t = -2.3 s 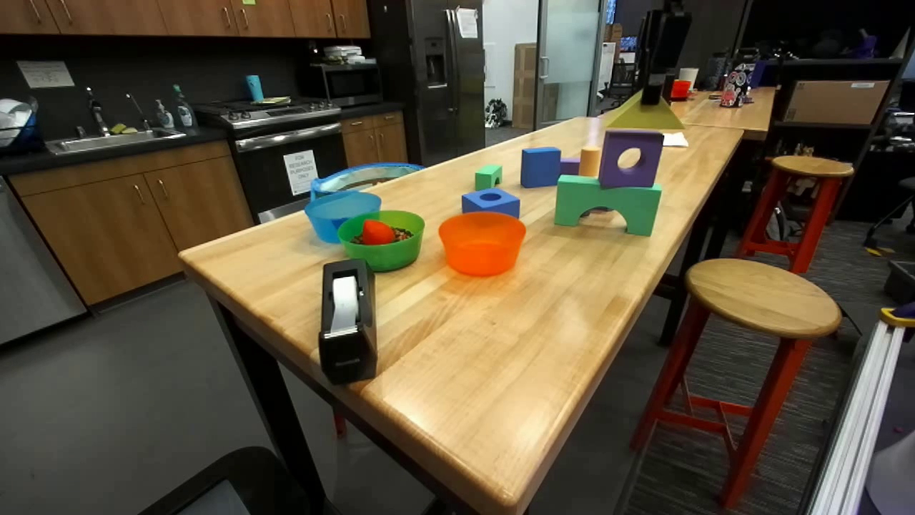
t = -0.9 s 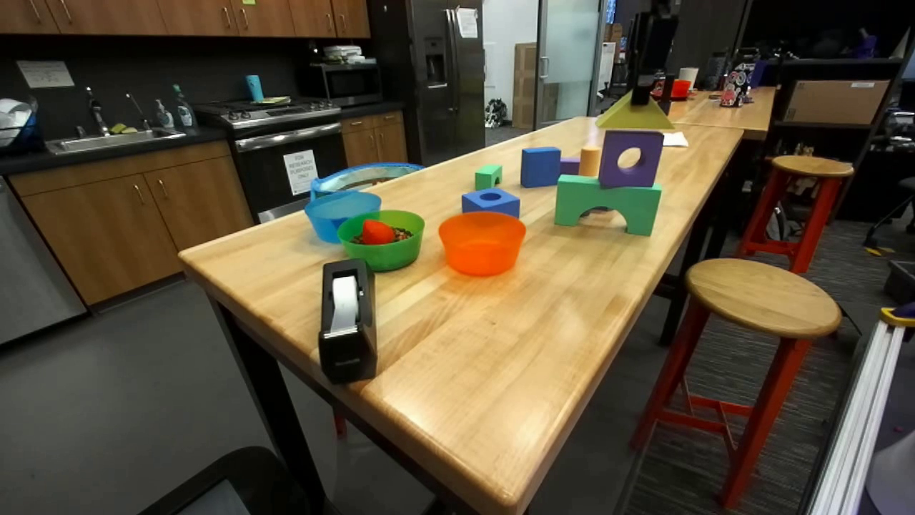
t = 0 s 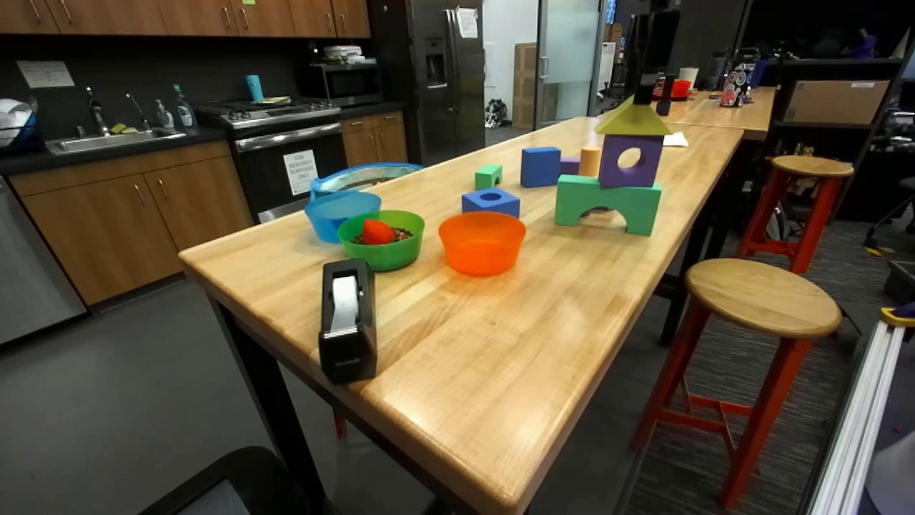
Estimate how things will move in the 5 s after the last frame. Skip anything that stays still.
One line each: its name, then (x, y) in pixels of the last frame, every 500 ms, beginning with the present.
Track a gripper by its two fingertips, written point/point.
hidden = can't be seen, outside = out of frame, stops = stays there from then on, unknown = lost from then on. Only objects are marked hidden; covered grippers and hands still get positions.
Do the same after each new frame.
gripper: (630, 100)/(641, 107) (629, 91)/(644, 100) (625, 67)/(639, 75) (624, 47)/(642, 57) (624, 59)/(657, 75) (628, 78)/(676, 97) (640, 67)/(693, 87) (655, 75)/(705, 93) (662, 82)/(706, 98) stops

